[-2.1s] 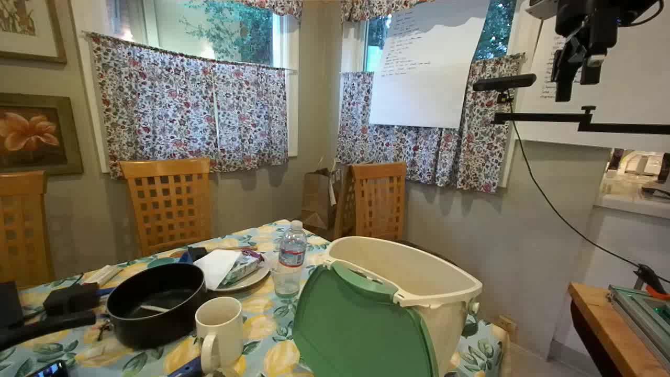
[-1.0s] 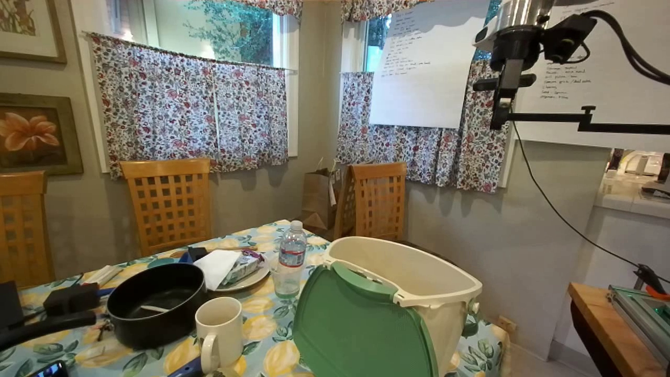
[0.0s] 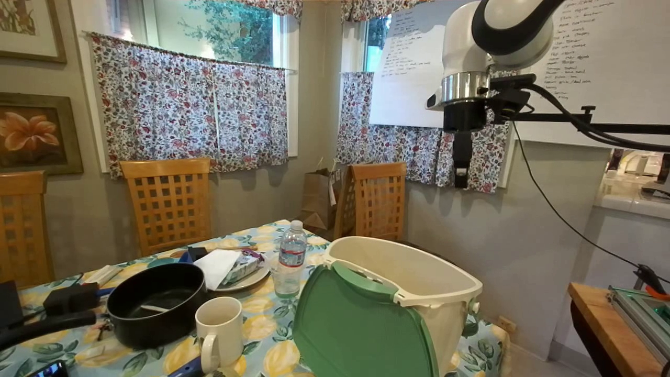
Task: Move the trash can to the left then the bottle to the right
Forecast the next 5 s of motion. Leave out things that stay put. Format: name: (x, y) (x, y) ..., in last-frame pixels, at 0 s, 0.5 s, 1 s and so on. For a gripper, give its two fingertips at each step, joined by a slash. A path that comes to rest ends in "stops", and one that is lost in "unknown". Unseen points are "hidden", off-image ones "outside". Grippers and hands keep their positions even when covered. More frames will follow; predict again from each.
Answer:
cream trash can with green lid: (384, 312) (384, 312) (384, 312) (384, 312) (383, 312) (369, 313) (332, 313) (307, 315) stops
gripper: (461, 186)/(460, 188) (459, 184)/(457, 186) (436, 198)/(425, 203) (420, 223)/(407, 232) (409, 247)/(398, 257) (379, 254)/(375, 257) (351, 259)/(347, 261) (328, 264)/(324, 266) (326, 259)/(311, 267) (330, 211)/(306, 218) (341, 194)/(319, 200)

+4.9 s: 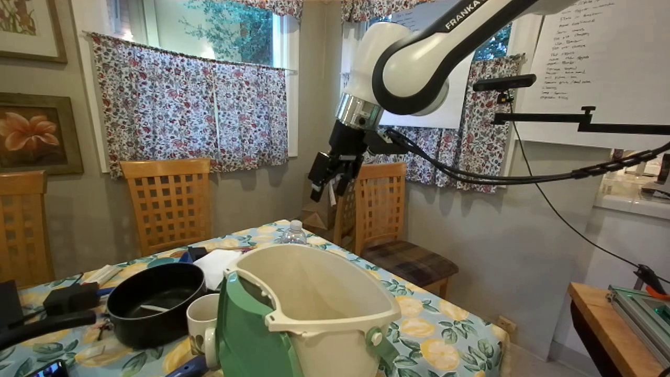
plastic water bottle: (292, 256) (292, 256) (292, 256) (292, 256) (292, 256) (292, 256) (294, 241) (296, 226) (301, 213) (337, 218) (365, 227)
gripper: (338, 195)/(315, 200) (339, 195)/(317, 202) (328, 203)/(305, 211) (318, 213)/(295, 222) (307, 223)/(295, 228) (302, 223)/(295, 226) (298, 214)/(290, 217) (298, 194)/(290, 196) (316, 177)/(309, 180) (350, 183)/(344, 185) (379, 190)/(373, 193)

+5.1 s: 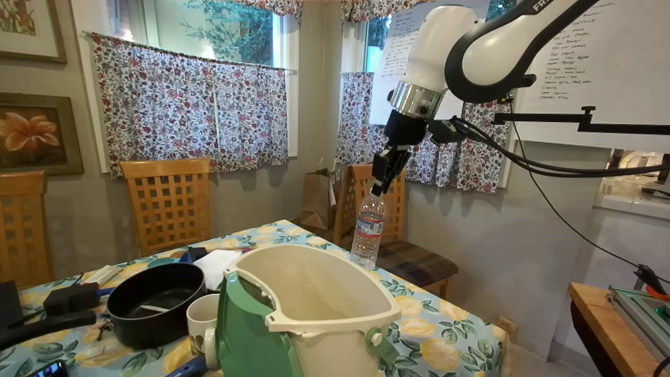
plastic water bottle: (368, 228) (371, 233) (370, 243) (367, 251) (367, 254) (365, 256) stops
gripper: (381, 192)/(376, 194) (386, 197)/(380, 198) (384, 211)/(378, 213) (381, 219)/(375, 220) (380, 222)/(373, 223) (379, 224)/(371, 226) (380, 218)/(364, 222) (369, 192)/(348, 195) (360, 183)/(340, 185) (358, 183)/(338, 186) (346, 192)/(326, 196)

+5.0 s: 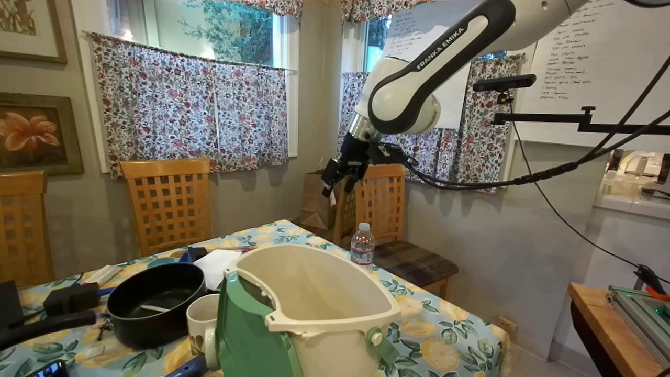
clear plastic cup with green band: hidden hidden hidden hidden hidden hidden hidden hidden (276, 245) (269, 219) (278, 202)
gripper: (346, 192)/(326, 196) (334, 206)/(316, 213) (323, 222)/(308, 231) (318, 230)/(304, 240) (312, 238)/(297, 249) (307, 246)/(292, 257) (301, 255)/(294, 260) (296, 254)/(295, 254) (287, 225)/(286, 225) (280, 194)/(279, 195) (291, 175)/(290, 175)

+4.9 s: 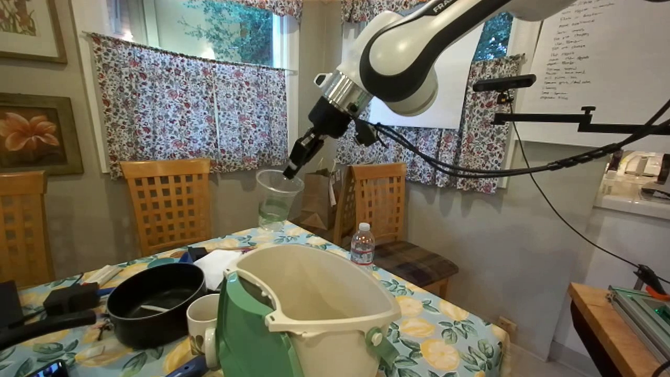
clear plastic cup with green band: (275, 201) (293, 208) (316, 239) (321, 270) (306, 286) (298, 294) hidden hidden hidden hidden hidden
gripper: (288, 176)/(287, 177) (303, 174)/(303, 175) (325, 204)/(326, 204) (325, 235)/(325, 235) (306, 242)/(306, 243) (296, 266)/(296, 267) (293, 273)/(293, 280) (283, 252)/(281, 270) (292, 213)/(282, 227) (326, 200)/(317, 212) (344, 196)/(337, 207)

